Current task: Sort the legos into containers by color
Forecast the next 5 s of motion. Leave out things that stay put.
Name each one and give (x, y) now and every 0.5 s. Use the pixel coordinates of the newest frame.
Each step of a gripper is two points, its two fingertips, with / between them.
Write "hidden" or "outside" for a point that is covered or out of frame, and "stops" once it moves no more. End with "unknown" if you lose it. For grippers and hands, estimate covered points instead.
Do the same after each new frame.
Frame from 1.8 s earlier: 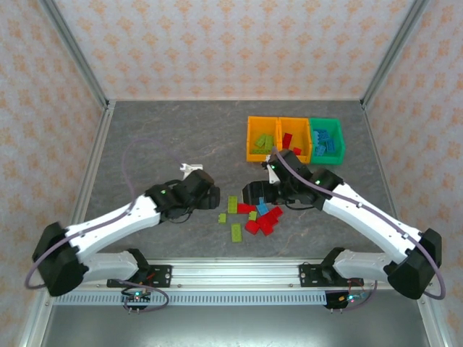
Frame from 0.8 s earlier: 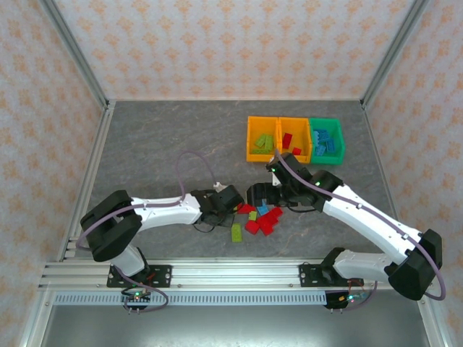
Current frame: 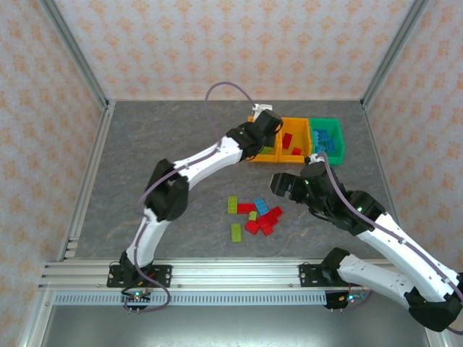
small blue brick: hidden hidden hidden (280, 189) hidden hidden hidden (331, 153) stops
robot's left gripper: (260, 129)/(265, 130) (257, 131)/(268, 134) (247, 162)/(261, 179) (220, 202)/(223, 233) (217, 199)/(220, 232) (209, 195)/(214, 228) (209, 194)/(214, 226) (211, 196)/(216, 227) (209, 195)/(214, 226) (205, 192)/(211, 223) (205, 192)/(211, 223)
robot's right gripper: (277, 179)/(302, 186) (280, 186)/(304, 193) (280, 187)/(304, 198) (276, 185)/(292, 193) (295, 181)/(301, 185) (332, 139)/(337, 144) (323, 137)/(337, 150) (266, 195)/(284, 196) (239, 204)/(255, 199) (228, 202)/(241, 199) (241, 169)/(248, 169)

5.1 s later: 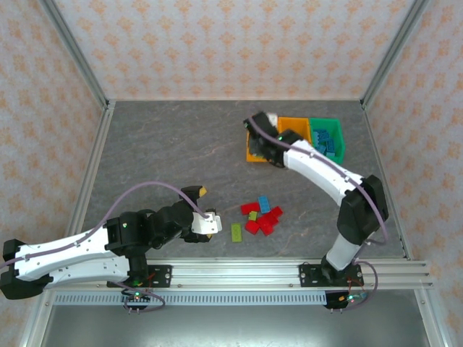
small red brick: (276, 212) (276, 212) (276, 212) (276, 212) (276, 212) hidden hidden (295, 136) stops
robot's left gripper: (205, 192)/(211, 223) (205, 194)/(211, 224) (206, 194)/(211, 224) (210, 198)/(213, 230) (209, 198)/(213, 229) (209, 197)/(213, 228) (205, 189)/(213, 219) (198, 181)/(211, 211) stops
robot's right gripper: (257, 144)/(264, 144) (259, 118)/(274, 118) (273, 148)/(293, 153) (275, 202)/(292, 213) (272, 206)/(286, 216) (280, 206)/(286, 211) (299, 148)/(305, 152) (294, 121)/(306, 128) (280, 156)/(295, 162) (258, 196)/(274, 196) (265, 201)/(272, 201)

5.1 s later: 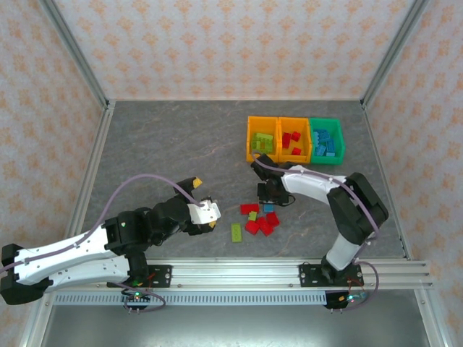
long blue brick: (268, 205) hidden hidden hidden (331, 145) stops
long red brick: (250, 209) (250, 209) (250, 209) (250, 209) (250, 209) hidden hidden hidden hidden hidden (293, 144)
robot's left gripper: (201, 183)/(213, 213) (201, 183)/(213, 212) (197, 180)/(211, 208) (194, 168)/(216, 192) (218, 187)/(242, 193) (237, 204)/(259, 203) (243, 208)/(257, 207) (262, 180)/(275, 181) (281, 133)/(294, 135) (280, 118)/(301, 121) (249, 128)/(274, 135)
robot's right gripper: (266, 200)/(272, 200) (300, 154)/(306, 158) (329, 129)/(336, 135) (308, 136)/(321, 146) (269, 188)/(287, 192) (286, 189)/(307, 194) (286, 192)/(307, 197) (296, 189)/(316, 197) (304, 190)/(323, 199) (306, 192)/(326, 201) (291, 200)/(311, 209)

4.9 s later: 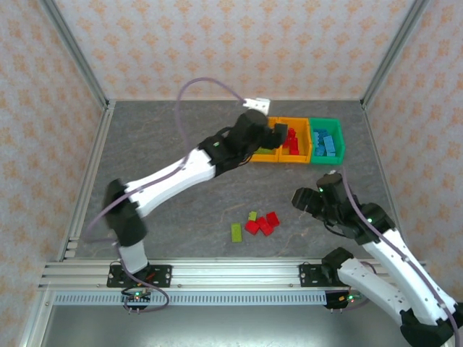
small red brick: (273, 219) (273, 219) (271, 220) (277, 224) hidden hidden (288, 140) stops
robot's left gripper: (257, 122)/(281, 126) (205, 165)/(228, 184) (181, 184)/(200, 211) (181, 186)/(199, 212) (191, 195)/(204, 224) (191, 195)/(203, 225) (191, 195)/(203, 225) (191, 194)/(203, 223) (194, 196)/(204, 225) stops
robot's right gripper: (298, 197)/(317, 206) (273, 212)/(291, 225) (267, 215)/(283, 232) (275, 223)/(281, 230) (273, 191)/(278, 194) (297, 138)/(302, 141) (290, 136)/(305, 142) (252, 194)/(269, 196) (249, 212)/(260, 212) (251, 213)/(256, 213) (266, 153)/(270, 153)

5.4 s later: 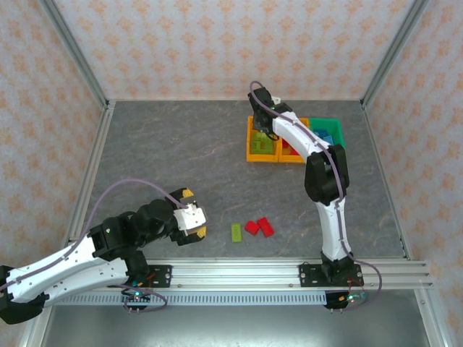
long red brick: (265, 227) (265, 227) (265, 227) hidden (263, 227) hidden hidden hidden hidden hidden (297, 142)
square red brick: (252, 227) (252, 227) (252, 227) (249, 225) (246, 223) (244, 220) (244, 220) (244, 220) (244, 220) (244, 220) hidden
robot's left gripper: (193, 196)/(204, 226) (193, 196)/(204, 225) (193, 196)/(204, 226) (194, 196)/(205, 226) (194, 196)/(205, 226) (194, 196)/(205, 226) (194, 196)/(205, 226) (194, 196)/(205, 226) (194, 197)/(204, 227) (198, 194)/(213, 220) (231, 203)/(254, 212)
robot's right gripper: (261, 123)/(272, 125) (261, 148)/(278, 149) (262, 223)/(278, 219) (259, 229)/(268, 226) (257, 228)/(270, 225) (254, 226)/(265, 224) (261, 231)/(271, 229) (267, 201)/(273, 201) (293, 134)/(299, 135) (293, 137)/(307, 142) (278, 193)/(299, 199)

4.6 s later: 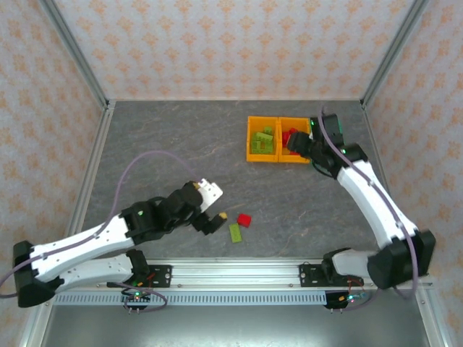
square red brick: (244, 220) hidden hidden hidden hidden hidden hidden hidden (286, 148) hidden hidden
robot's left gripper: (203, 191)/(223, 213) (233, 209)/(255, 217) (241, 216)/(253, 220) (255, 205)/(265, 208) (287, 145)/(297, 148) (289, 132)/(303, 137) (263, 142)/(280, 149) (189, 185)/(206, 199) (160, 191)/(184, 215) (174, 199)/(192, 227) (184, 192)/(207, 214)
robot's right gripper: (293, 142)/(308, 147) (280, 201)/(302, 207) (284, 204)/(307, 212) (292, 195)/(314, 204) (306, 180)/(325, 194) (308, 180)/(327, 194) (294, 181)/(313, 194) (238, 221)/(263, 220) (226, 237)/(241, 233) (233, 223)/(240, 222) (262, 150)/(268, 151)

